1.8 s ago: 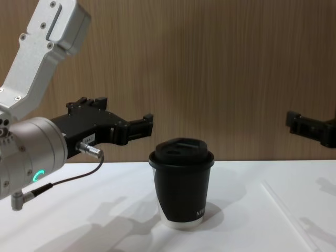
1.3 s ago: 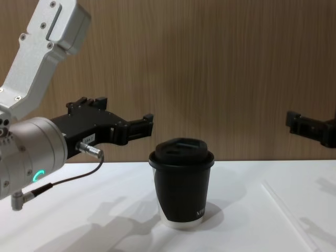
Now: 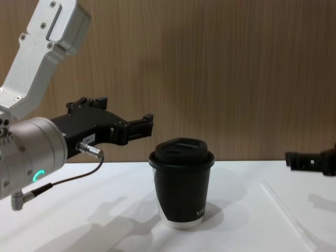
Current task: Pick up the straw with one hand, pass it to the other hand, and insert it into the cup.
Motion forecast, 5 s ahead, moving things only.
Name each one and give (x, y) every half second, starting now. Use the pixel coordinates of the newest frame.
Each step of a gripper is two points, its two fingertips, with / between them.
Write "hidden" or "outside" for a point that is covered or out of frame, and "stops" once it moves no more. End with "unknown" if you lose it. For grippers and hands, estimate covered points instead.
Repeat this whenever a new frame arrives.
white straw: (291, 217) (291, 217) (291, 217) (291, 217) (291, 217) (291, 217) (290, 218) (287, 218) (288, 206) (296, 164) (298, 108)
right gripper: (288, 159)/(335, 151) (288, 197)/(335, 184) (280, 212)/(328, 198) (277, 216)/(324, 203) (276, 220)/(322, 209) (282, 222)/(318, 214) (291, 225)/(306, 222) (298, 227)/(302, 225) (303, 216)/(306, 214) (310, 177)/(314, 175) (313, 123)/(316, 121)

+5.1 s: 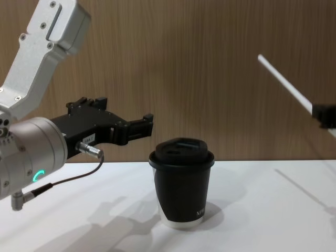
white straw: (299, 97) (288, 45) (268, 26) (241, 13) (213, 10) (202, 8) (194, 7) stops
left gripper: (150, 119)/(103, 101) (150, 119)/(103, 101) (150, 119)/(103, 101) (150, 119)/(103, 101) (150, 115)/(103, 98) (150, 105)/(103, 91) (149, 89)/(102, 77) (142, 52)/(97, 50) (133, 12)/(77, 16) (138, 0)/(102, 19) (147, 0)/(118, 18)
right gripper: (313, 112)/(317, 110) (301, 60)/(304, 62) (278, 39)/(280, 42) (248, 25)/(251, 28) (220, 20)/(222, 24) (207, 16)/(210, 20) (199, 14)/(201, 17) stops

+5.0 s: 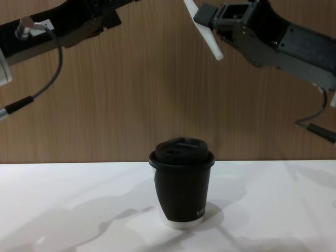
white straw: (192, 7) (192, 7) (192, 7) (192, 7) (192, 7) (191, 6) (189, 6) (188, 5) (179, 6) (175, 20) (165, 34)
left gripper: (147, 0)/(118, 18) (159, 0)/(131, 12) (172, 0)/(145, 6) (177, 0)/(152, 3) (182, 0)/(159, 1) (181, 0)/(163, 0) (178, 0)/(167, 0) (175, 0)/(170, 0) (169, 0)/(166, 0) (165, 0)/(161, 0) (162, 0)/(158, 0)
right gripper: (197, 13)/(200, 17) (197, 13)/(200, 17) (197, 13)/(200, 17) (197, 13)/(200, 17) (197, 13)/(200, 17) (197, 13)/(200, 17) (197, 13)/(200, 17) (197, 13)/(200, 17) (194, 9)/(197, 18) (185, 2)/(200, 25) (182, 0)/(205, 31)

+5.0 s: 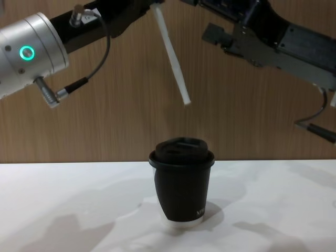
white straw: (165, 34) (171, 58) (173, 69) (170, 67) (168, 66) (167, 67) (165, 69) (165, 70) (166, 72) (167, 79) (168, 85)
left gripper: (162, 0)/(158, 0) (175, 19)/(168, 20) (180, 31)/(172, 31) (178, 30)/(170, 30) (177, 31)/(169, 32) (177, 35)/(169, 35) (175, 38)/(167, 38) (174, 39)/(166, 39) (174, 39)/(166, 40) (174, 46)/(166, 47) (176, 52)/(167, 53)

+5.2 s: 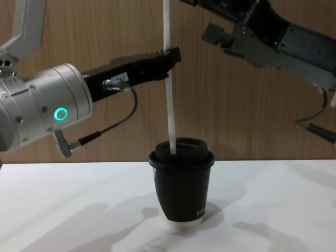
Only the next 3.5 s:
white straw: (169, 87) (166, 128) (166, 142) stops
left gripper: (176, 54)/(168, 55) (180, 60)/(159, 63) (187, 56)/(156, 60) (184, 25)/(142, 34) (175, 10)/(130, 19) (170, 29)/(125, 35) (170, 59)/(126, 61) (168, 71)/(125, 73)
right gripper: (182, 0)/(205, 31) (182, 0)/(205, 31) (182, 0)/(205, 31) (183, 0)/(206, 30) (196, 0)/(221, 19) (226, 0)/(251, 7) (252, 0)/(278, 10) (254, 0)/(281, 7)

